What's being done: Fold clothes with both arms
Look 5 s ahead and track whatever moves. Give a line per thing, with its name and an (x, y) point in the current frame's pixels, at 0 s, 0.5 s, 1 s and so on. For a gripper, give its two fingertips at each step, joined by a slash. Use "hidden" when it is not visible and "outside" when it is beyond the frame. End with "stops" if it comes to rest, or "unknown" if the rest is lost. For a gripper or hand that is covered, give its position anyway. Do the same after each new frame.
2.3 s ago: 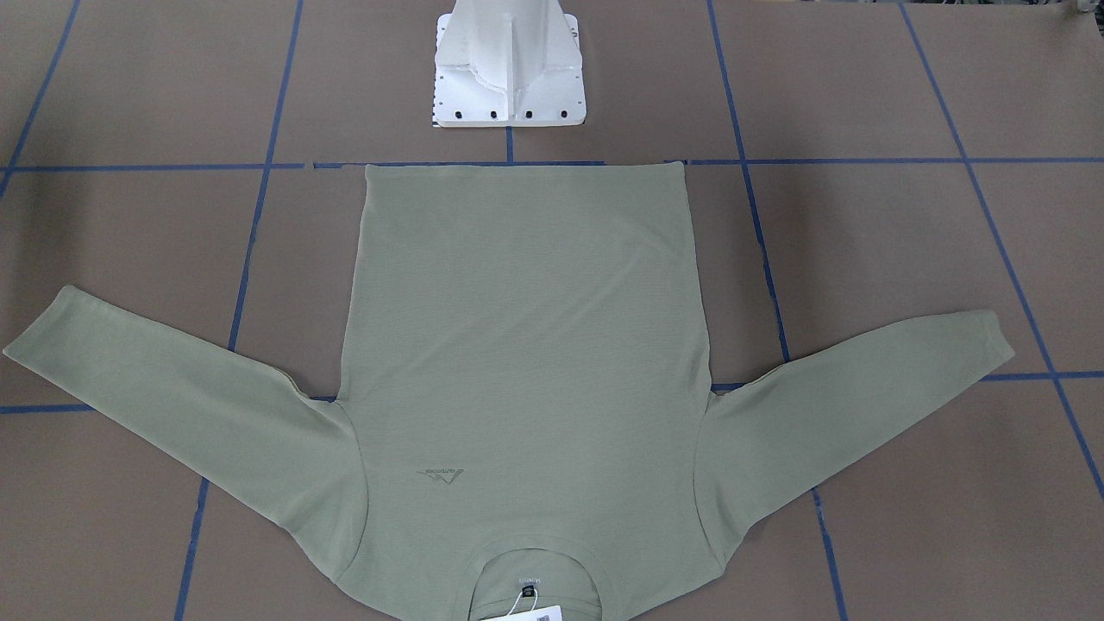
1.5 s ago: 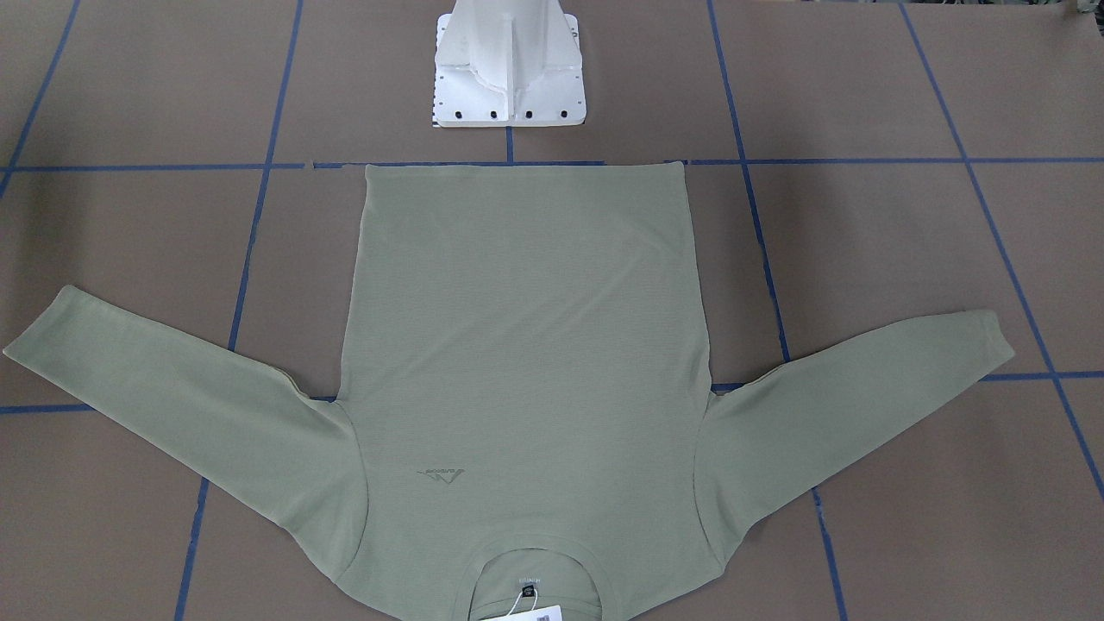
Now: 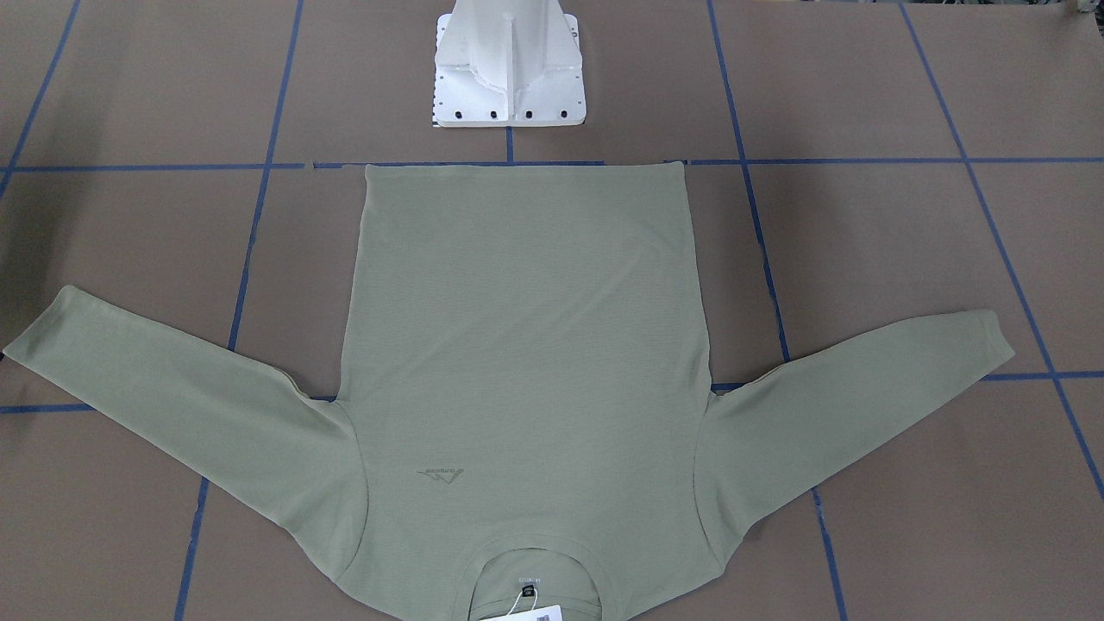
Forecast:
green long-sleeved shirt: (523, 405) (523, 405) (523, 405) (528, 406) (534, 407) (542, 407) (556, 405) (568, 404) stops
robot's left gripper: outside outside outside outside outside outside outside outside outside outside/(1067, 240) (1042, 303)/(995, 297)
robot's right gripper: outside (27, 366)/outside (32, 365)/outside (22, 357)/(21, 357) (77, 339)/(76, 338) (273, 358)/(273, 358) (505, 389)/(504, 389) (653, 370)/(652, 370) (711, 368)/(695, 366) (737, 347)/(671, 341) (572, 331)/(512, 321)

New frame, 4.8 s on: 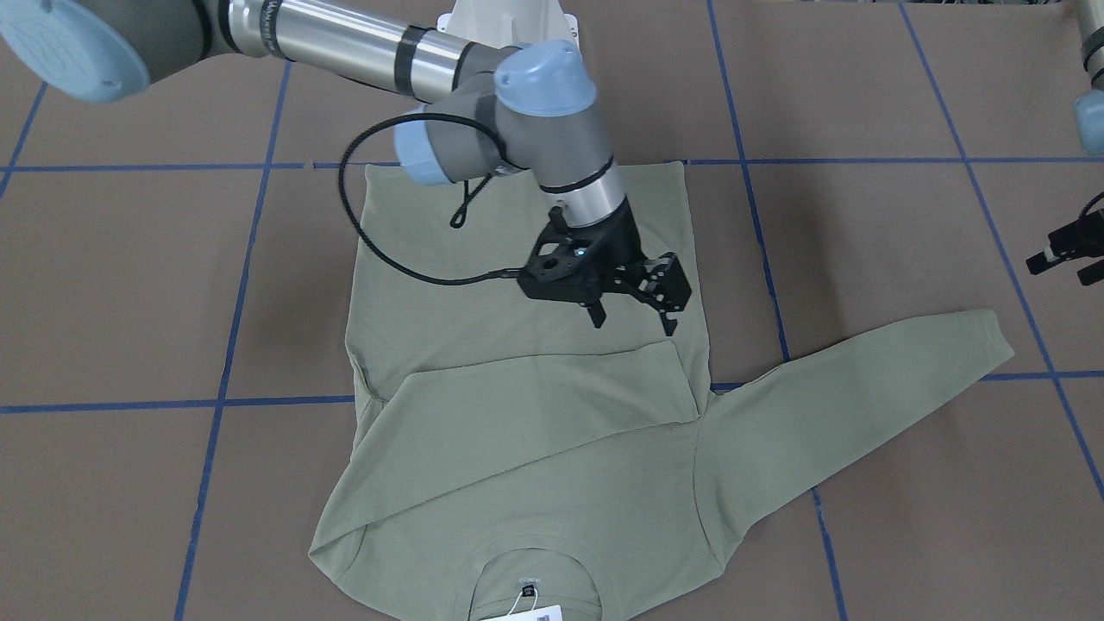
robot's left gripper: (1062, 289)/(1016, 279) (1032, 331)/(988, 329) (1046, 353)/(1004, 353) (1042, 355)/(1001, 355) (1029, 353)/(991, 354) (1022, 352)/(984, 352) (1020, 351)/(983, 351) (1018, 349)/(983, 349) (1015, 348)/(985, 349) (1001, 353)/(999, 353) (965, 350)/(963, 349)
robot's right gripper: (639, 332)/(575, 324) (464, 327)/(409, 315) (432, 326)/(378, 313) stops

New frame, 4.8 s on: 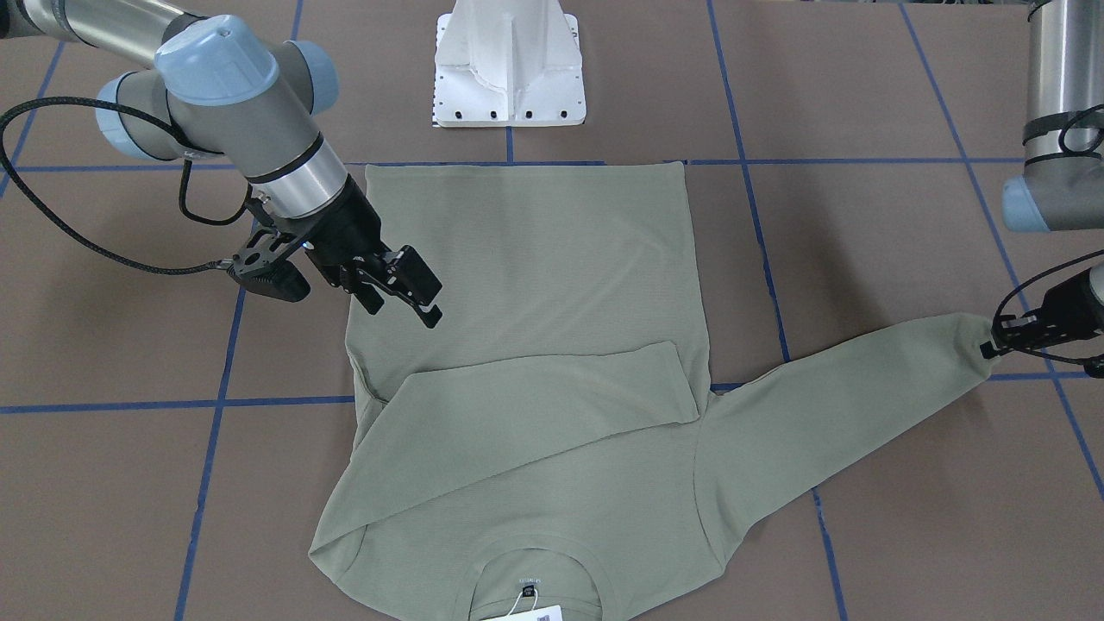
green long-sleeved shirt: (568, 404) (553, 404) (539, 405) (533, 404) stops
robot's left gripper: (984, 354)/(983, 354) (891, 337)/(889, 337) (630, 323)/(628, 323) (398, 350)/(396, 350) (375, 349)/(335, 348) (450, 311)/(387, 302) (581, 263)/(527, 248) (624, 247)/(572, 232) stops
robot's right gripper: (433, 324)/(380, 312) (380, 325)/(329, 313) (240, 329)/(186, 319) (146, 328)/(89, 318) (140, 328)/(82, 317) (197, 313)/(140, 305) (348, 243)/(299, 237) (401, 189)/(358, 178) (397, 185)/(359, 170) (392, 186)/(359, 172) (386, 186)/(361, 174)

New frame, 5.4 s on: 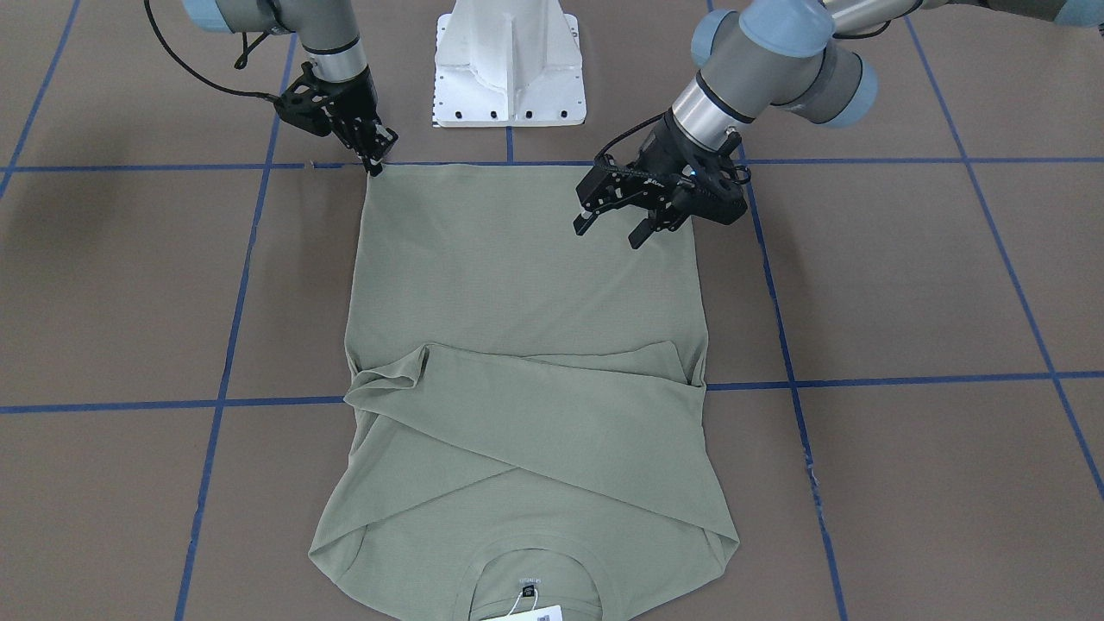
robot's left gripper: (630, 247)/(579, 234) (663, 239)/(618, 235) (655, 192)/(611, 196) (666, 176)/(625, 185) (687, 173)/(648, 184) (685, 166)/(649, 177) (685, 167)/(656, 176) (685, 169)/(662, 176) (674, 169)/(673, 170) (653, 119)/(652, 120) (640, 79)/(639, 79)
robot's right gripper: (377, 174)/(375, 174) (379, 158)/(377, 157) (374, 159)/(372, 158) (373, 158)/(372, 157) (373, 158)/(371, 158) (374, 158)/(372, 158) (375, 158)/(374, 157) (376, 158)/(374, 157) (375, 158)/(373, 157) (354, 140)/(353, 139) (331, 115)/(329, 115)

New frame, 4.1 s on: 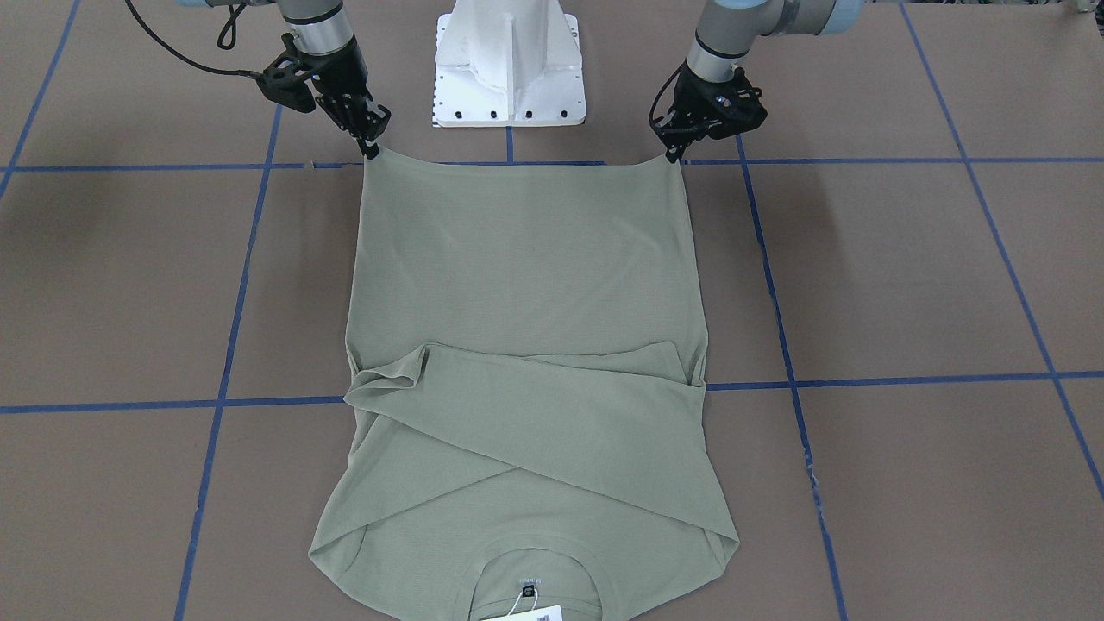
green long-sleeved shirt: (528, 400) (524, 392) (520, 383) (516, 375) (521, 409) (523, 427) (525, 432) stops
robot's left gripper: (671, 159)/(670, 160) (647, 104)/(646, 104) (640, 82)/(639, 82) (672, 180)/(671, 180) (709, 316)/(708, 316) (734, 422)/(733, 423) (745, 461)/(744, 461) (753, 467)/(751, 467) (762, 468)/(747, 474) (770, 463)/(737, 475) (771, 462)/(737, 474)
robot's right gripper: (373, 157)/(371, 157) (346, 128)/(344, 127) (323, 121)/(321, 121) (308, 203)/(306, 203) (299, 336)/(297, 335) (303, 441)/(301, 440) (316, 482)/(314, 480) (319, 499)/(316, 498) (334, 505)/(314, 497) (340, 426)/(310, 413) (351, 336)/(323, 318)

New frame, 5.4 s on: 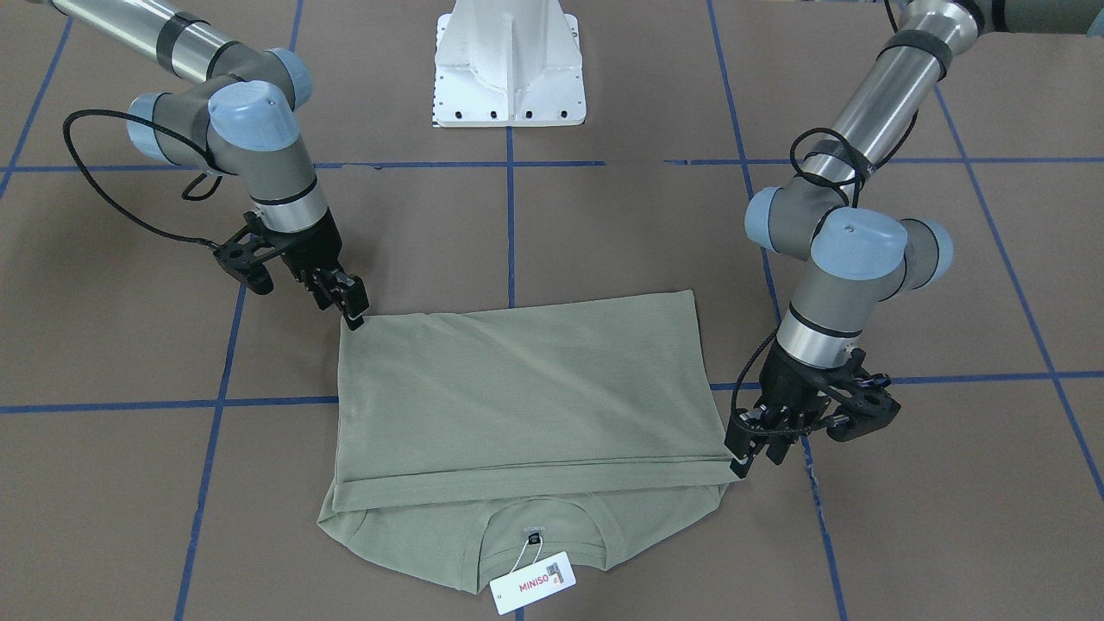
green long-sleeved shirt: (526, 436) (526, 436) (526, 436) (522, 431) (511, 414) (478, 360) (445, 306) (424, 273) stops
robot's left gripper: (771, 462)/(738, 474) (774, 461)/(740, 473) (775, 461)/(741, 473) (776, 460)/(743, 472) (756, 443)/(722, 452) (708, 375)/(671, 380) (660, 312)/(626, 317) (637, 272)/(605, 283) (628, 261)/(598, 274) (630, 259)/(601, 273) (633, 254)/(605, 268)
robot's right gripper: (356, 327)/(328, 309) (363, 327)/(336, 309) (353, 326)/(344, 320) (349, 317)/(348, 317) (350, 210)/(349, 210) (348, 87)/(346, 86) (369, 95)/(334, 77) (370, 171)/(324, 147) (355, 226)/(306, 200) (355, 238)/(305, 211) (358, 242)/(309, 216)

